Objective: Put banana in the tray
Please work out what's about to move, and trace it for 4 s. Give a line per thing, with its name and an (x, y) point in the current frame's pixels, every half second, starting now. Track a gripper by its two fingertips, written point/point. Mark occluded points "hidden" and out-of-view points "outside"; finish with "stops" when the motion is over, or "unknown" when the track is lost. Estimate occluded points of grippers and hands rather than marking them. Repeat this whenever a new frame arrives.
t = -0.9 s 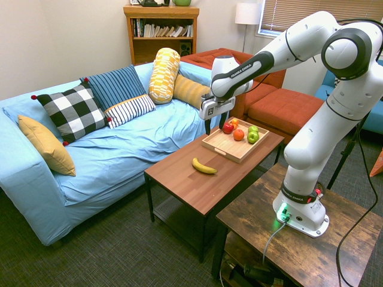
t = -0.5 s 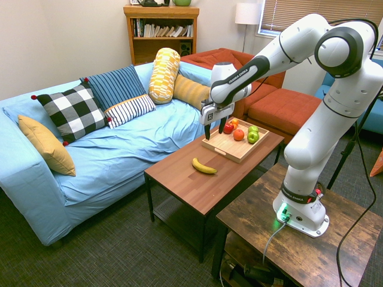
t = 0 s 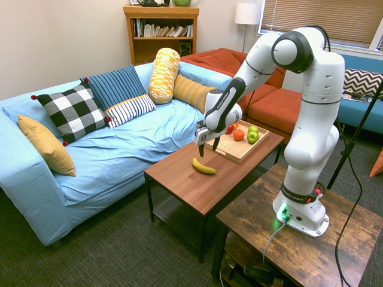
yellow banana: (203, 168) (203, 168) (203, 168) (207, 163) (212, 156) (221, 146) (229, 140) (231, 144) (232, 146)
robot gripper: (202, 157)/(214, 151) (196, 168)/(207, 162) (190, 169)/(201, 163) (192, 163)/(202, 158) (199, 156)/(206, 151) (208, 145)/(214, 141) (218, 138)/(224, 134) (220, 141)/(226, 138) (221, 143)/(227, 140)

